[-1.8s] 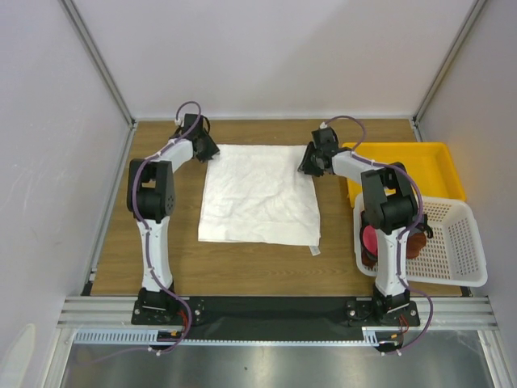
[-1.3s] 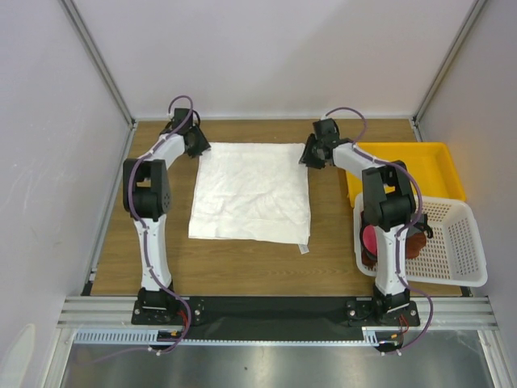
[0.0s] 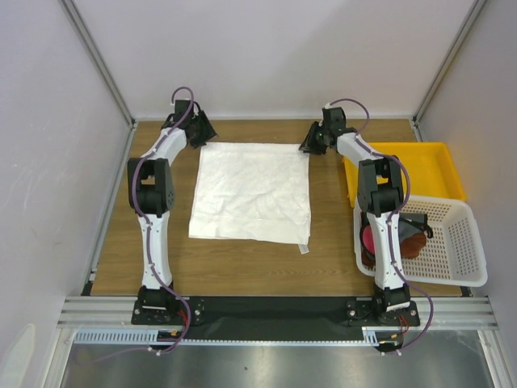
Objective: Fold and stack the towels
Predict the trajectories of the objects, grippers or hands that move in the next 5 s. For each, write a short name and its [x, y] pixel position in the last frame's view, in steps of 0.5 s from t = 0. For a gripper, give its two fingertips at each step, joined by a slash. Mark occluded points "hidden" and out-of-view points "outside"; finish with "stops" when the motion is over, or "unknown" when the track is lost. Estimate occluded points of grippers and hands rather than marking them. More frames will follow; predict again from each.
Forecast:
robot's left gripper: [206, 143]/[217, 136] [206, 148]/[218, 140] [197, 139]/[210, 132] [198, 145]/[211, 139] [204, 143]/[209, 139] [200, 139]/[209, 134] [180, 169]/[197, 158] [182, 224]/[202, 210] [184, 237]/[202, 222] [186, 235]/[202, 220] [187, 231]/[201, 217]
robot's right gripper: [301, 148]/[305, 150] [305, 145]/[310, 147] [306, 141]/[314, 144] [306, 136]/[314, 139] [306, 143]/[312, 145] [307, 143]/[315, 146] [309, 161]/[326, 168] [301, 218]/[318, 224] [300, 230]/[315, 234] [300, 229]/[312, 233] [302, 231]/[308, 233]

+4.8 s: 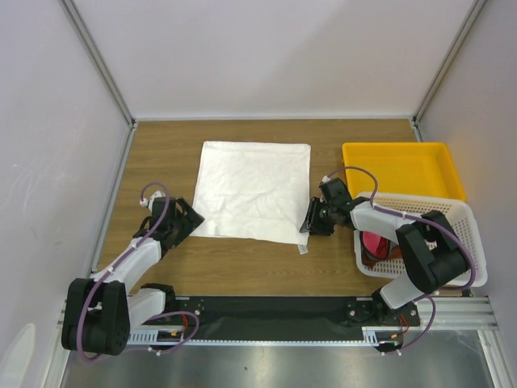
white towel: [252, 192] [252, 193] [251, 194] [251, 198] [250, 194] [249, 185] [249, 182] [249, 178] [250, 173] [250, 168] [250, 167]
robot's left gripper: [186, 233]/[202, 219] [192, 228]/[198, 222] [196, 228]/[196, 228] [196, 236]/[196, 236] [191, 229]/[191, 229] [188, 204]/[188, 204] [195, 170]/[195, 170] [198, 171]/[198, 171] [200, 170]/[200, 170] [200, 161]/[200, 161] [191, 146]/[205, 133]
robot's right gripper: [301, 230]/[309, 233] [303, 231]/[307, 233] [304, 232]/[306, 233] [306, 233]/[308, 234] [308, 230]/[310, 231] [307, 198]/[309, 199] [305, 167]/[307, 168] [304, 168]/[306, 169] [303, 168]/[305, 169] [301, 157]/[303, 158] [296, 137]/[303, 143]

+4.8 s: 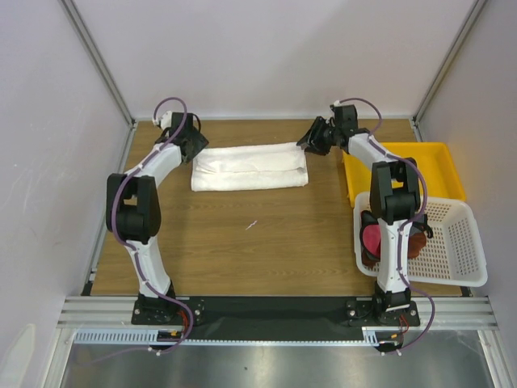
robot's left gripper: [192, 155]/[203, 145] [187, 162]/[204, 145] [225, 171]/[238, 151] [244, 177]/[254, 157] [246, 172]/[256, 152] [246, 166]/[255, 146] [247, 147]/[254, 128] [243, 132]/[253, 114] [206, 120]/[223, 104] [205, 161]/[217, 153] [209, 177]/[217, 171]
robot's right gripper: [298, 144]/[305, 150] [296, 136]/[307, 145] [281, 150]/[294, 159] [300, 153]/[312, 163] [301, 152]/[314, 161] [301, 152]/[314, 161] [300, 155]/[313, 165] [299, 145]/[312, 154] [286, 140]/[298, 145] [289, 157]/[300, 160] [292, 162]/[303, 165]

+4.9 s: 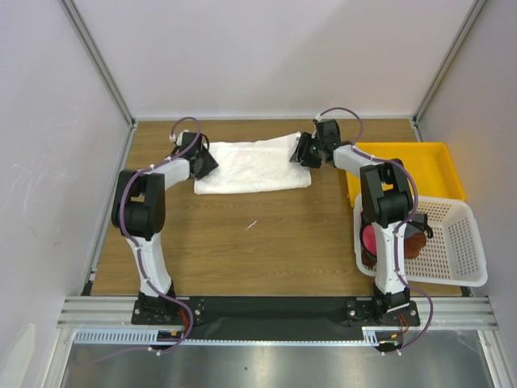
white towel: [254, 166] [262, 191] [256, 205] [256, 205] [256, 205] [256, 205] [255, 206] [260, 198] [296, 168] [360, 150] [391, 150]
robot's left gripper: [208, 173]/[216, 167] [214, 203]/[224, 197] [198, 206]/[215, 197] [190, 196]/[214, 185] [192, 209]/[214, 200] [192, 214]/[214, 204] [193, 215]/[209, 207] [206, 208]/[206, 208] [240, 169]/[240, 169] [318, 146]/[318, 146] [343, 148]/[343, 148]
robot's right gripper: [292, 161]/[302, 164] [298, 181]/[309, 185] [298, 192]/[316, 196] [305, 186]/[329, 190] [301, 195]/[323, 199] [297, 201]/[318, 204] [302, 203]/[310, 204] [306, 189]/[306, 189] [341, 153]/[341, 153] [436, 146]/[436, 146] [462, 146]/[462, 146]

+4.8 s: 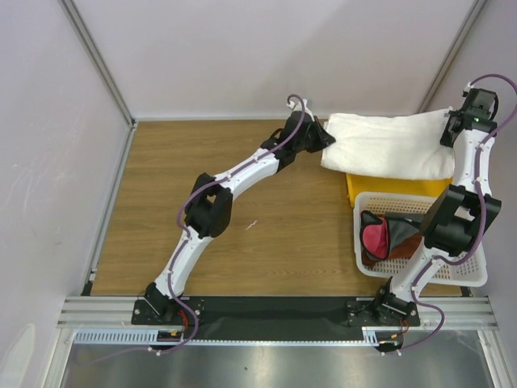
white towel: [389, 146] [395, 157] [403, 164] [407, 167] stops
robot's left gripper: [334, 140]/[334, 140] [350, 157]/[350, 157] [349, 161]/[349, 161] [329, 152]/[348, 147] [283, 117]/[309, 115] [237, 170]/[262, 170] [213, 172]/[238, 168] [202, 175]/[227, 169] [202, 191]/[226, 185] [197, 197]/[221, 191] [194, 199]/[218, 193]
robot's right gripper: [452, 145]/[452, 145] [468, 149]/[468, 149] [464, 155]/[464, 155] [445, 137]/[474, 141] [391, 122]/[418, 126] [360, 162]/[381, 168] [354, 166]/[377, 174] [392, 154]/[417, 174] [387, 215]/[403, 236] [385, 222]/[400, 238] [400, 228]/[400, 228]

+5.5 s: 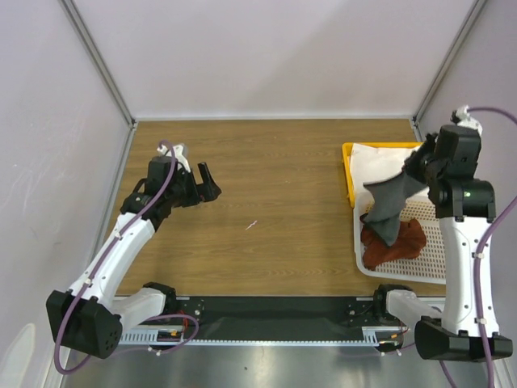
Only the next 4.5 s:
pink and gray towel: [391, 201] [332, 172] [294, 153] [294, 150] [295, 151] [298, 153] [297, 153] [296, 153] [295, 166] [294, 182]
robot's left gripper: [195, 196]/[219, 191] [241, 166]/[261, 179] [271, 177]/[291, 190] [280, 181]/[296, 187] [264, 169]/[282, 176] [278, 174]/[289, 183] [280, 161]/[293, 173] [285, 167]/[289, 171] [292, 171]/[292, 171] [288, 184]/[288, 184]
robot's right gripper: [409, 160]/[409, 160] [340, 118]/[340, 118] [305, 117]/[305, 117] [301, 111]/[301, 111] [305, 107]/[305, 107] [304, 113]/[304, 113] [303, 114]/[303, 114] [302, 113]/[302, 113] [321, 102]/[321, 102] [293, 118]/[293, 118]

